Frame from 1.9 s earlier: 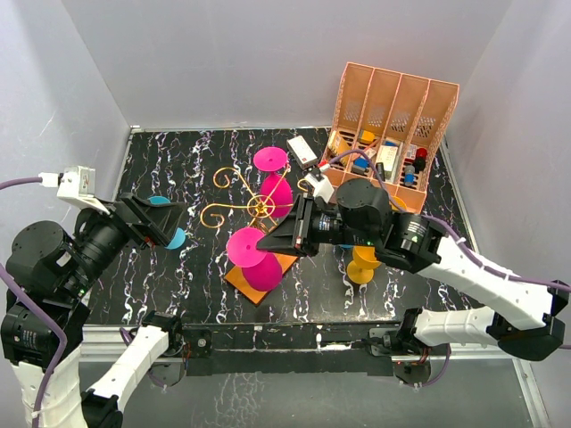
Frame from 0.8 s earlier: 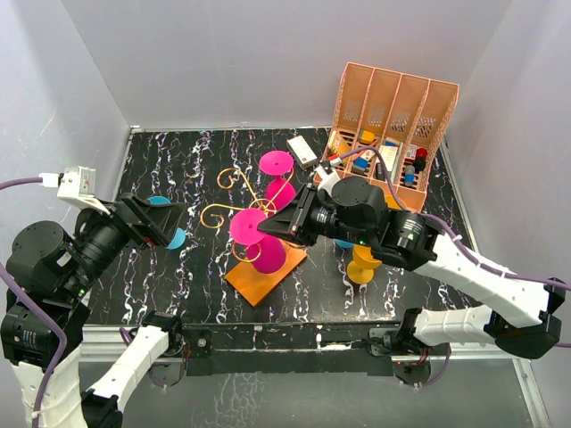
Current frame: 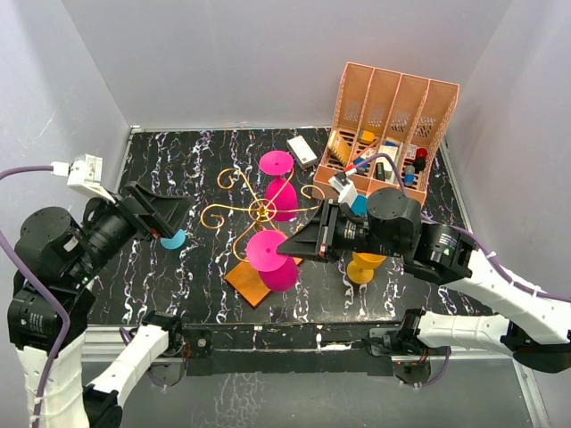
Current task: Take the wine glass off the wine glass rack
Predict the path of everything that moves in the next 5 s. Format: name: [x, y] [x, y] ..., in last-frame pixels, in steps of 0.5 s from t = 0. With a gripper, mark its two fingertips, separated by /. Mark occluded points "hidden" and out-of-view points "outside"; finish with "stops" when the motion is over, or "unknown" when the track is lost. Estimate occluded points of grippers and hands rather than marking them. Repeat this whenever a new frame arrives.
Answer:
pink wine glass: [273, 262] [275, 273] [280, 270] [284, 238] [283, 206] [249, 197] [245, 193] [241, 191] [234, 189] [220, 188] [184, 209]
robot's left gripper: [165, 198]/[193, 197] [171, 198]/[197, 195] [174, 195]/[199, 190] [183, 192]/[201, 185] [224, 196]/[220, 193] [230, 201]/[209, 203] [220, 199]/[214, 199] [213, 191]/[212, 192] [218, 188]/[218, 188] [207, 184]/[207, 184] [151, 196]/[151, 196]
robot's right gripper: [278, 248]/[279, 249] [284, 263]/[285, 263] [293, 262]/[294, 262] [310, 239]/[310, 240] [321, 200]/[319, 201] [281, 189]/[279, 190] [300, 188]/[298, 188] [301, 177]/[298, 181] [311, 176]/[308, 186] [334, 173]/[335, 182] [329, 178]/[338, 183]

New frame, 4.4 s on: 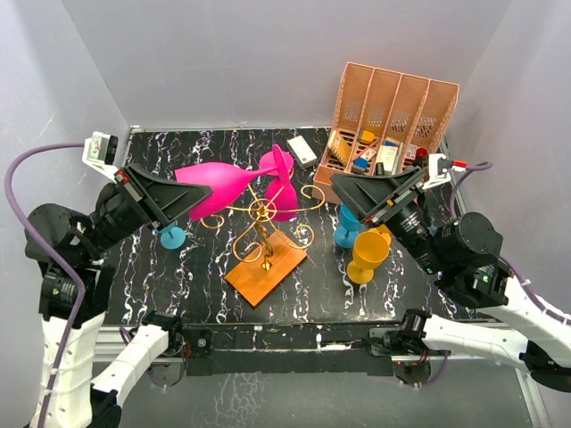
pink wine glass: [226, 185] [189, 206] [153, 227] [157, 250] [164, 270] [168, 275] [169, 266] [172, 261] stops
robot's left gripper: [210, 184]/[210, 184] [156, 194]/[156, 194] [148, 225]/[148, 225] [158, 260]/[159, 260] [175, 269]/[176, 269] [177, 271]/[178, 271] [176, 258]/[177, 258] [183, 251]/[185, 250] [175, 259]/[197, 249] [169, 252]/[200, 238] [172, 223]/[203, 207]
robot's right gripper: [332, 173]/[332, 183] [329, 177]/[338, 183] [331, 178]/[341, 184] [327, 181]/[339, 188] [322, 185]/[337, 191] [324, 185]/[340, 191] [325, 185]/[341, 191] [328, 185]/[342, 191] stops

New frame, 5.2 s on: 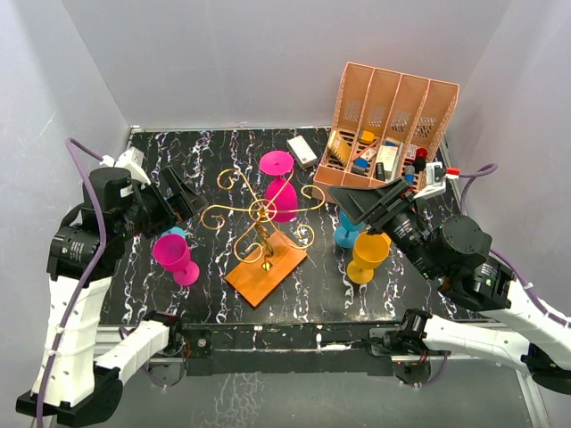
pink wine glass: [279, 186] [279, 186] [279, 186] [279, 186] [279, 186] [285, 182] [287, 184] [290, 187] [295, 182] [297, 180] [297, 186]
robot's left gripper: [176, 218]/[205, 202] [154, 221]/[185, 203] [148, 209]/[179, 200] [149, 206]/[180, 199] [152, 208]/[179, 196] [151, 212]/[178, 197] [155, 214]/[182, 203] [156, 215]/[184, 206] [159, 216]/[186, 207] [160, 217]/[187, 208] [163, 219]/[189, 208]
robot's right gripper: [328, 187]/[342, 194] [314, 189]/[334, 195] [287, 160]/[321, 166] [288, 156]/[313, 162] [274, 166]/[294, 171] [275, 168]/[283, 170] [277, 167]/[284, 169] [278, 161]/[294, 165] [285, 156]/[290, 157] [283, 154]/[286, 155] [288, 160]/[290, 161]

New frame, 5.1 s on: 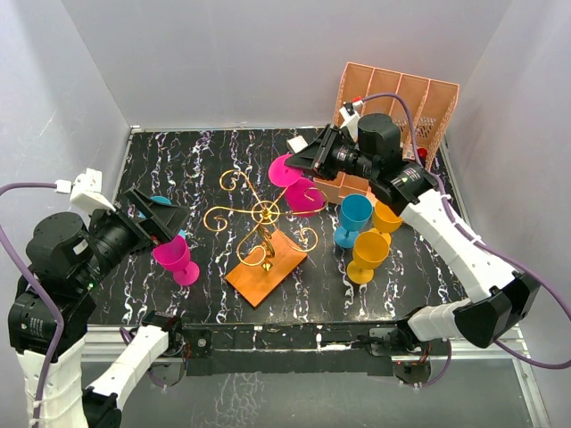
pink wine glass: [297, 187] [279, 189] [266, 169] [253, 146] [265, 134] [294, 150] [284, 158] [277, 157] [263, 157] [254, 161] [238, 165]
robot's left gripper: [162, 220]/[189, 208] [157, 221]/[184, 207] [156, 223]/[183, 212] [155, 219]/[183, 206] [178, 190]/[202, 178] [226, 170]/[222, 165] [230, 168]/[209, 167] [235, 168]/[212, 163] [236, 171]/[214, 167] [223, 171]/[221, 170] [220, 175]/[219, 175]
robot's right gripper: [287, 161]/[289, 162] [272, 161]/[273, 163] [262, 153]/[263, 155] [255, 122]/[255, 124] [278, 97]/[277, 99] [355, 123]/[351, 124] [330, 124]/[326, 125] [315, 120]/[312, 122] [300, 121]/[297, 122] [297, 119]/[292, 122] [320, 124]/[302, 137]

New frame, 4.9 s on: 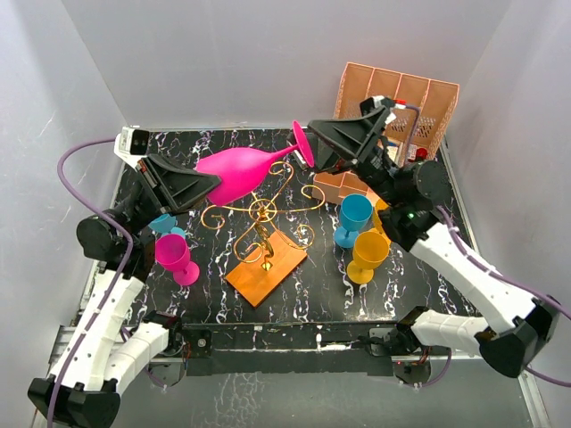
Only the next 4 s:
pink wine glass: [248, 168] [198, 153] [192, 173] [191, 194] [196, 210] [197, 215] [198, 221] stops
robot's left gripper: [220, 176]/[219, 176] [187, 163]/[188, 163] [192, 173]/[192, 172] [201, 194]/[202, 193] [208, 212]/[208, 212] [210, 218]/[211, 218] [203, 219]/[213, 218] [190, 199]/[212, 195] [168, 175]/[195, 168]
robot's right gripper: [311, 120]/[291, 133] [379, 140]/[374, 150] [398, 153]/[407, 164] [394, 157]/[405, 168] [391, 160]/[403, 171] [380, 161]/[392, 171] [379, 161]/[391, 172] [368, 162]/[389, 173] [363, 150]/[395, 153]

